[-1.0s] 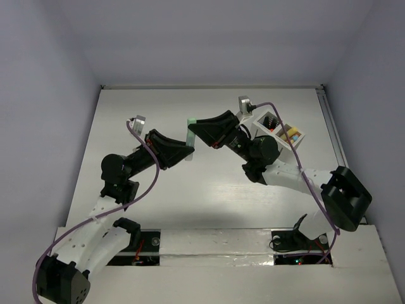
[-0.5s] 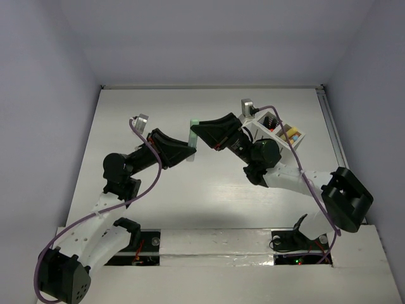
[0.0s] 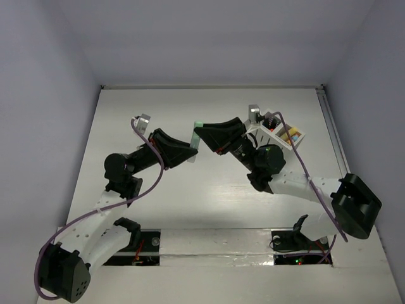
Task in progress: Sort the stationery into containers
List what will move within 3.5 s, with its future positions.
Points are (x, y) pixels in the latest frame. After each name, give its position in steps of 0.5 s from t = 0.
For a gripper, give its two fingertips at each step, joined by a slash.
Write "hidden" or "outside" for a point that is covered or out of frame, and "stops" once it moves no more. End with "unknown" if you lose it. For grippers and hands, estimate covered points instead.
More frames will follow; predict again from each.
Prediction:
green highlighter: (195, 142) (200, 142) (202, 144) (209, 142) (232, 126) (296, 117) hidden hidden
robot's left gripper: (196, 146)/(196, 147) (201, 145)/(201, 147) (202, 146)/(202, 147) (203, 151)/(203, 152) (173, 147)/(185, 165) (165, 149)/(183, 164) stops
robot's right gripper: (193, 130)/(193, 128) (198, 131)/(199, 129) (197, 134)/(198, 132) (201, 137)/(202, 135) (229, 112)/(232, 113) (298, 108)/(301, 110) (295, 115)/(299, 116) (287, 118)/(297, 122)

